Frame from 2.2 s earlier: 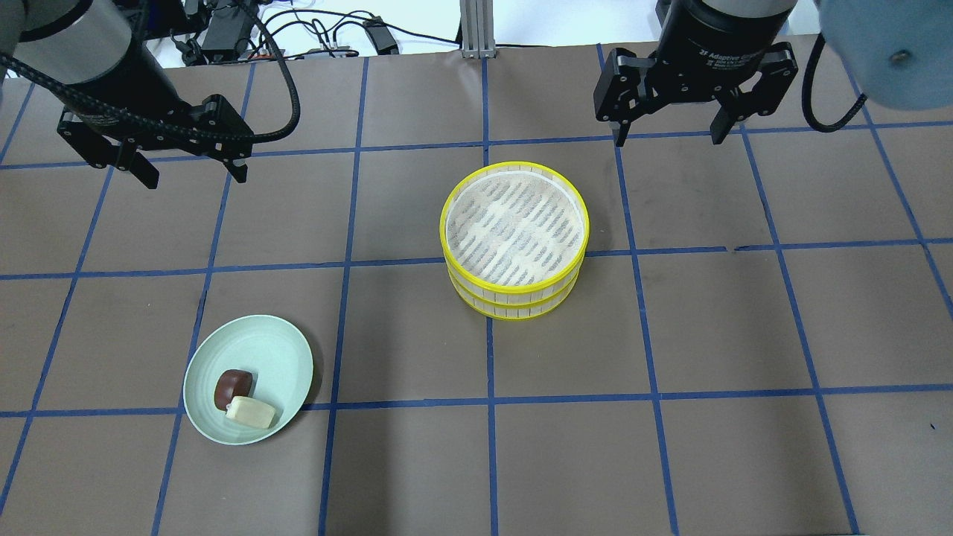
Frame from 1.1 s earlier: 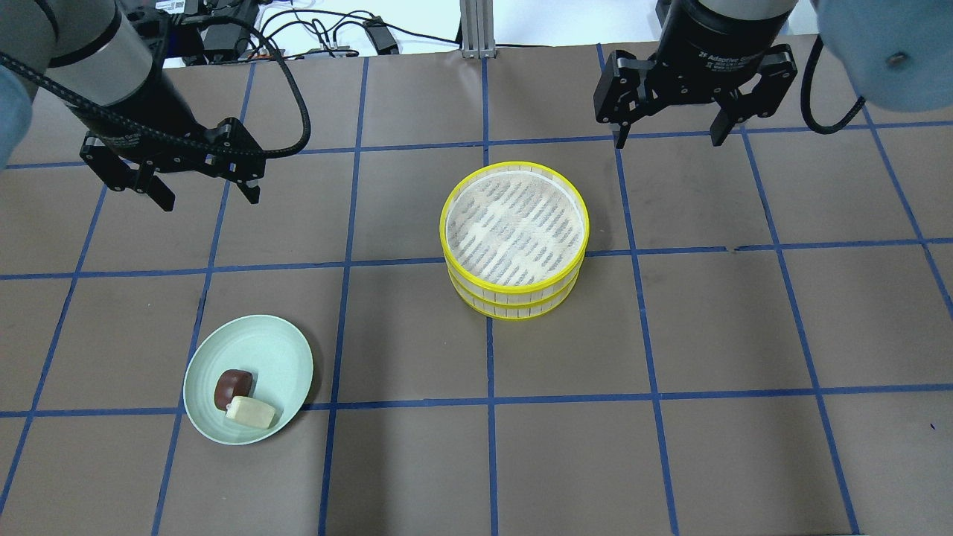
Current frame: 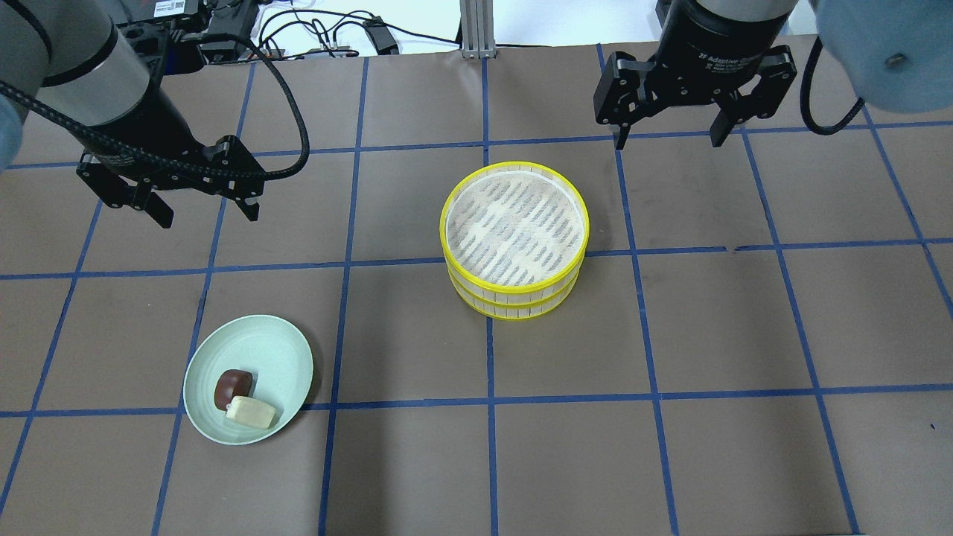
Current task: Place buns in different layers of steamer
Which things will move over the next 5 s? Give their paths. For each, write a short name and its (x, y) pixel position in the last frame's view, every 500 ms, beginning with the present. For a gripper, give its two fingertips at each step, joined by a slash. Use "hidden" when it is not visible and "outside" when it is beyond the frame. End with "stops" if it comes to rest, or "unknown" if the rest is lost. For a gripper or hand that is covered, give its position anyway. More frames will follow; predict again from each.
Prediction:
robot's left gripper: (175, 223)/(254, 216) (178, 284)/(251, 276) (188, 336)/(255, 325) (195, 353)/(262, 341) (200, 362)/(265, 350) (209, 372)/(272, 360) (210, 377)/(270, 366) (220, 378)/(276, 366) (221, 383)/(275, 372) (216, 395)/(268, 384) (217, 399)/(269, 386)
robot's right gripper: (620, 140)/(707, 137) (620, 140)/(707, 138) (619, 140)/(707, 138) (619, 140)/(707, 138) (619, 140)/(707, 138) (618, 141)/(705, 139) (607, 144)/(690, 142) stops

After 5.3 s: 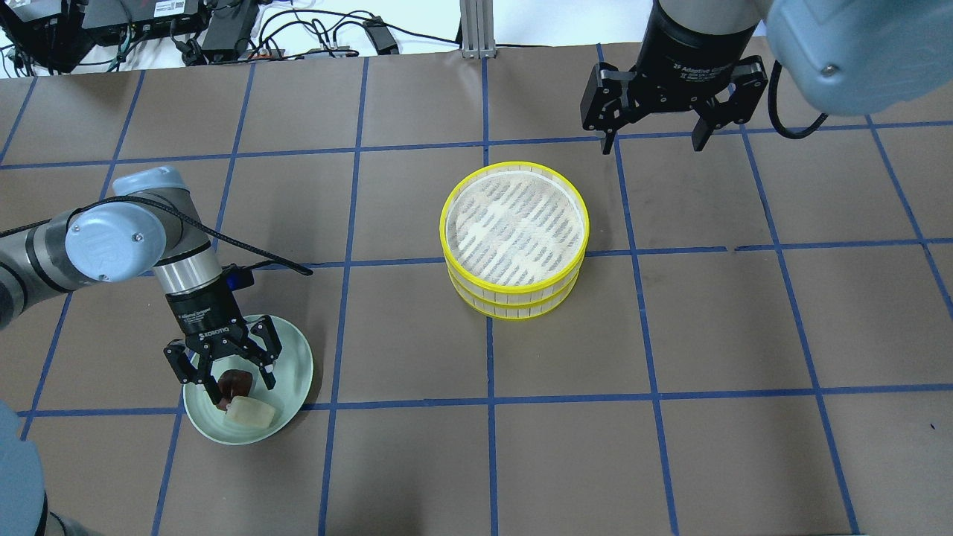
white bun: (250, 412) (253, 412) (257, 410) (261, 391) (250, 355) (237, 326) (234, 306) (239, 294) (286, 264) (358, 232) (439, 206)
yellow-rimmed steamer layer with white liner: (514, 234) (514, 234) (514, 234) (514, 234) (514, 234) (514, 234) (512, 222) (533, 213) (600, 211) (650, 208) (668, 208)
robot's left gripper: (220, 401)/(271, 387) (223, 404)/(268, 392) (244, 401)/(250, 399) (251, 385)/(254, 384) (236, 347)/(238, 347) (222, 320)/(224, 319) (220, 298)/(223, 297) (221, 289)/(224, 288) (276, 256)/(279, 256) (355, 222)/(358, 221) (431, 195)/(433, 195)
robot's right gripper: (607, 145)/(689, 142) (606, 145)/(689, 142) (595, 150)/(672, 148) (567, 180)/(629, 179) (562, 201)/(617, 199) (567, 210)/(602, 209) (581, 209)/(588, 209) (593, 196)/(599, 196) (665, 187)/(671, 186) (734, 178)/(739, 176) (740, 178)/(746, 176)

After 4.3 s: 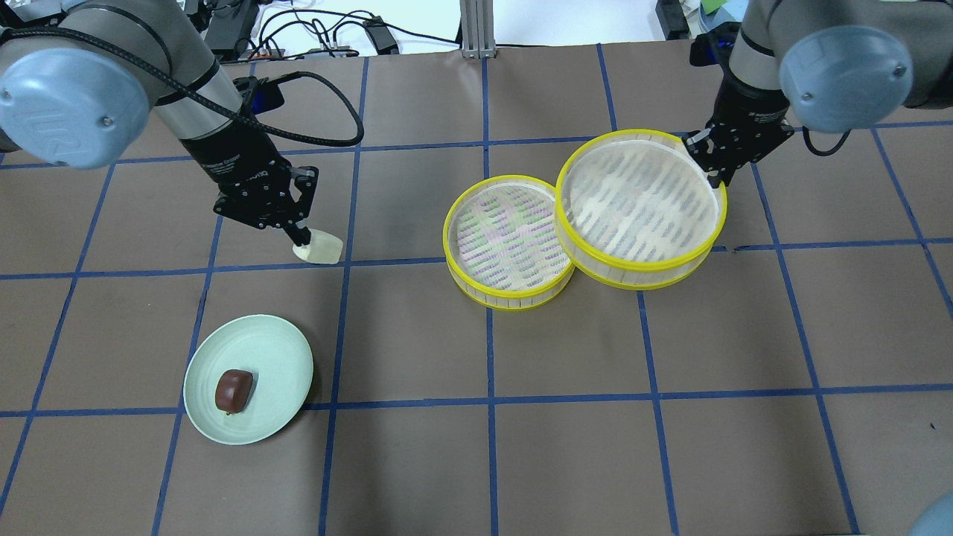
white bun: (317, 247) (419, 208) (456, 209) (484, 215) (502, 219) hidden hidden hidden hidden hidden hidden
yellow-rimmed steamer layer with white liner: (640, 208) (666, 208) (668, 208) (666, 207) (648, 207) (603, 208) (559, 208) (514, 208) (509, 213) stops
robot's left gripper: (320, 235)/(323, 234) (408, 205)/(410, 205) (460, 189)/(462, 188) (487, 201)/(489, 200) (491, 196)/(503, 191) (430, 194)/(480, 176) (337, 208)/(396, 197) (243, 242)/(307, 242) (186, 319)/(245, 318) (178, 359)/(236, 354) (193, 375)/(249, 371)
robot's right gripper: (715, 180)/(721, 179) (740, 178)/(746, 176) (740, 178)/(746, 176) (739, 178)/(745, 176) (738, 178)/(744, 177) (724, 177)/(730, 176) (657, 187)/(663, 186) (586, 197)/(591, 197) (579, 203)/(584, 203) stops

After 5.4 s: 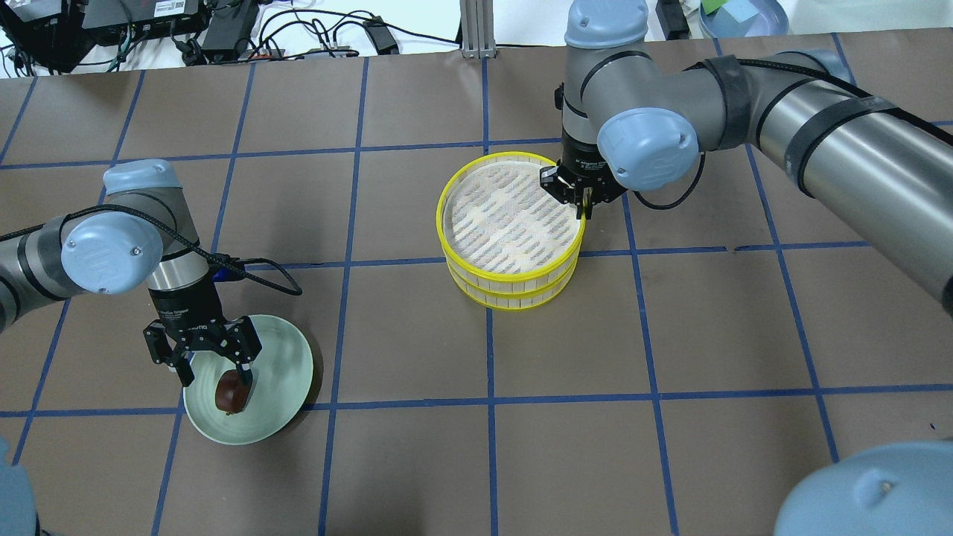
brown bun: (234, 392) (234, 392) (235, 390) (240, 375) (261, 317) (333, 266) (404, 215) (456, 191) (474, 203) (493, 218) (500, 223)
robot's left gripper: (192, 383)/(246, 382) (207, 381)/(258, 378) (214, 383)/(255, 381) (233, 376)/(241, 375) (254, 309)/(260, 308) (321, 247)/(326, 246) (402, 205)/(407, 203) (449, 184)/(453, 181) (467, 199)/(472, 195) (466, 213)/(489, 194) (420, 206)/(471, 173)
robot's right gripper: (580, 211)/(586, 211) (574, 214)/(590, 214) (558, 197)/(607, 196) (567, 166)/(639, 169) (599, 175)/(687, 178) (606, 159)/(695, 163) (615, 152)/(704, 152) stops

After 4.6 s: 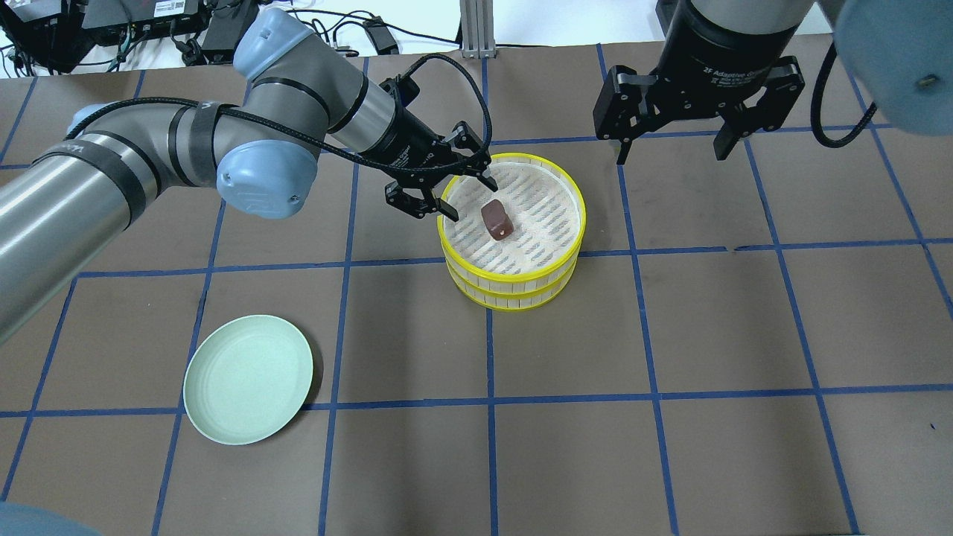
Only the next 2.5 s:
robot's left gripper: (460, 214)/(491, 190) (406, 203)/(459, 173) (290, 189)/(356, 182) (191, 191)/(272, 192) (191, 197)/(276, 193) (146, 191)/(231, 180)

